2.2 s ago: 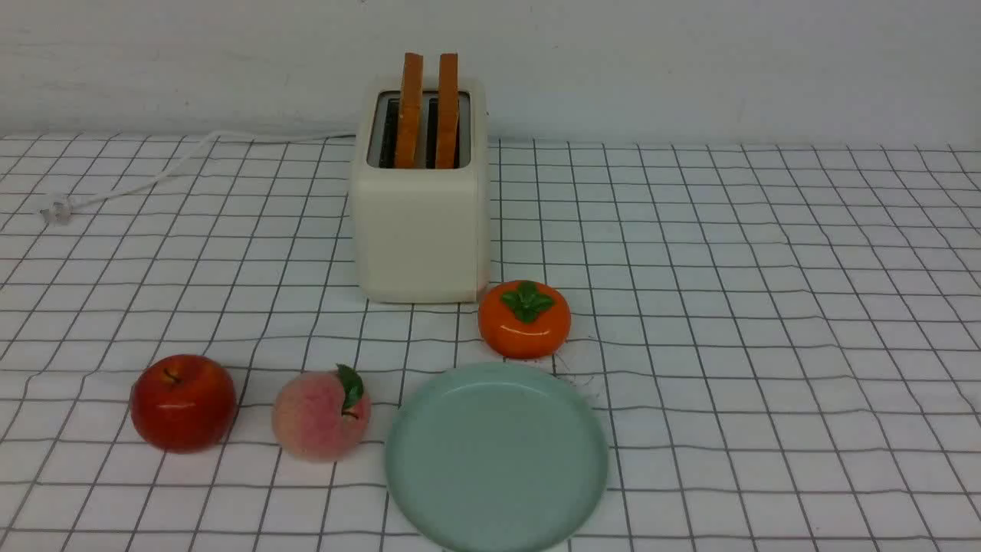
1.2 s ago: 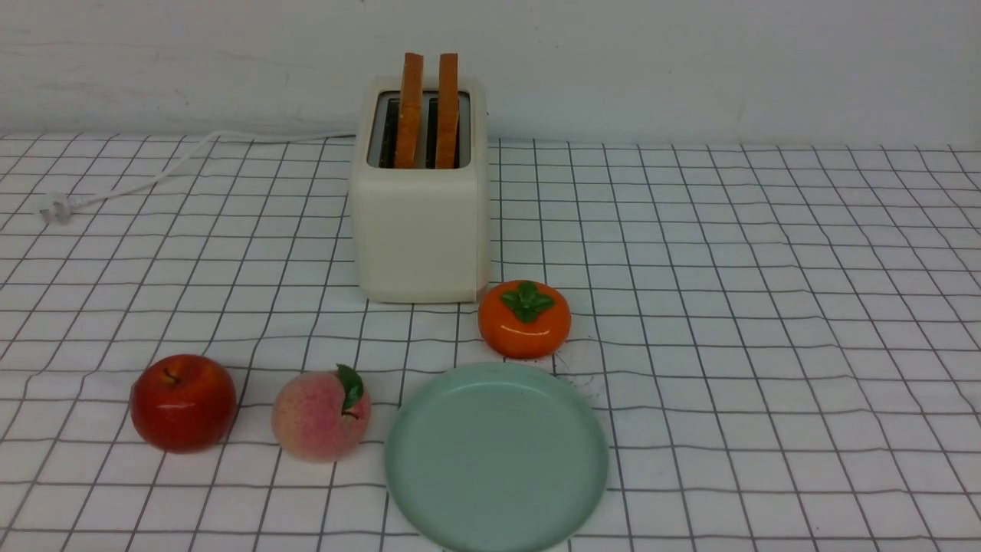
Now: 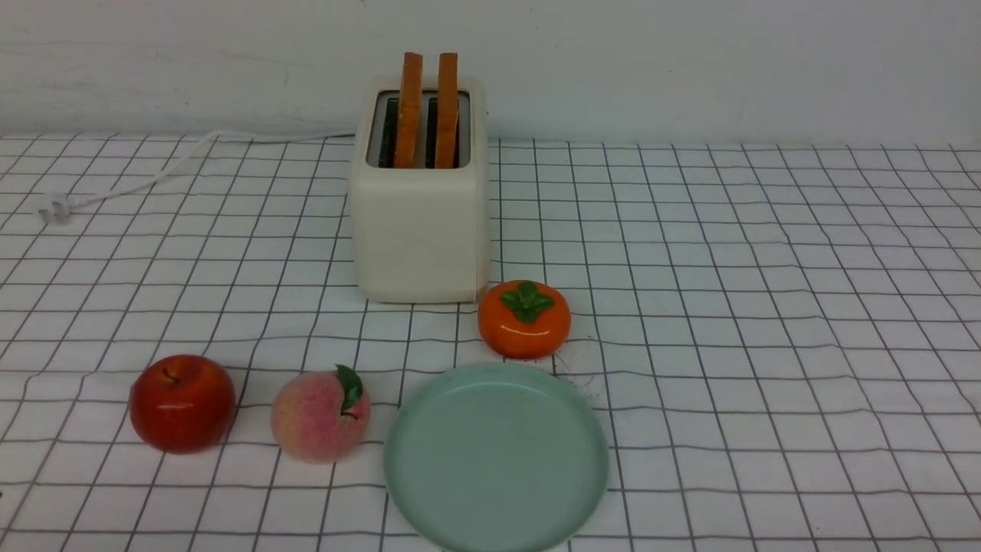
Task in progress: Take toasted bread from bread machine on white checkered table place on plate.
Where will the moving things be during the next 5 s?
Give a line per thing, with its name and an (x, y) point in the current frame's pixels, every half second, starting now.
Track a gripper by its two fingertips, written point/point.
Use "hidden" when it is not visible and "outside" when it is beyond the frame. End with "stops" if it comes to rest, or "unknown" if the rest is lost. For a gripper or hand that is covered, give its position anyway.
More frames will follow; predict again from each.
toasted bread slice: (409, 124) (409, 124) (409, 124) (409, 124) (404, 123) (398, 113) (413, 76) (483, 113) (508, 341) (507, 441) (492, 453)
robot's left gripper: outside outside (211, 91)/(211, 91) (378, 105)/(420, 108) (392, 90)/(436, 96) (398, 84)/(415, 86) outside (466, 39)/(479, 38) (493, 337)/(503, 335) (495, 383)/(513, 379) (423, 259)/(493, 266)

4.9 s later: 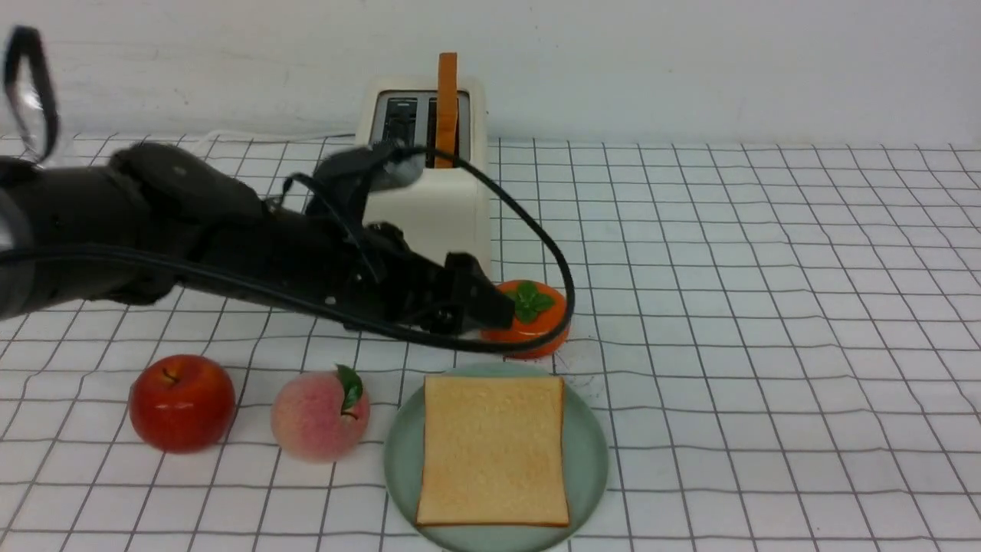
toasted bread slice: (448, 124) (448, 124) (448, 124) (448, 124) (446, 123) (454, 95) (537, 97) (514, 372) (472, 441) (489, 452) (494, 458)
robot's left gripper: (444, 317)/(510, 319) (317, 52)/(321, 53) (122, 252)/(122, 252) (113, 298)/(113, 298) (119, 307)/(119, 307) (118, 307)/(118, 307) (161, 383)/(162, 383) outside outside outside (81, 506)/(81, 506)
robot's right gripper: outside (966, 406)/(970, 405) (545, 217)/(550, 216) (397, 123)/(463, 110) (427, 105)/(463, 101) (430, 55)/(441, 54) outside (491, 367)/(502, 364) (491, 366)/(499, 368) (561, 312)/(599, 307) outside

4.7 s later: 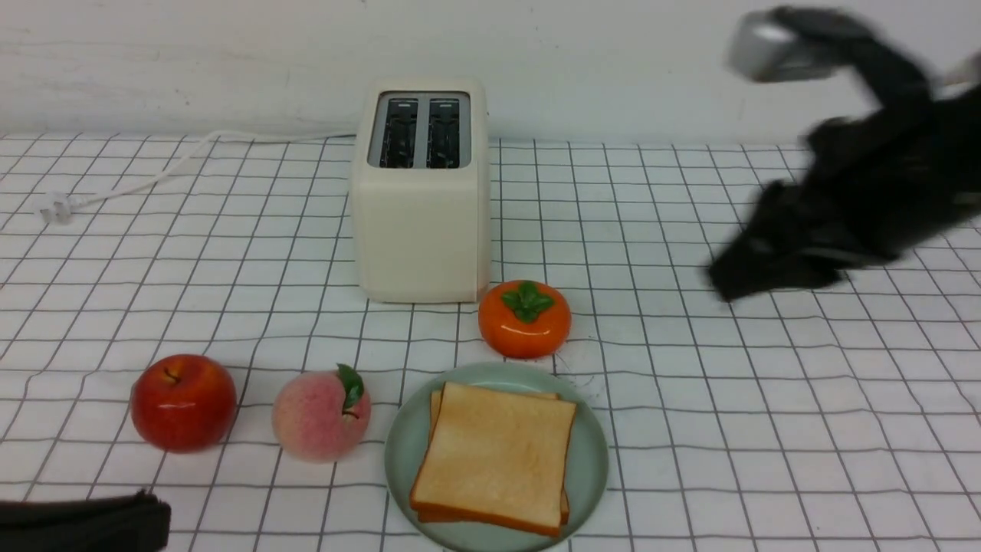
robot's left gripper: (157, 528)/(157, 528) (24, 508)/(24, 508) (91, 550)/(91, 550) outside outside outside outside outside outside outside outside
robot's right gripper: (688, 281)/(713, 272) outside outside outside outside outside stops

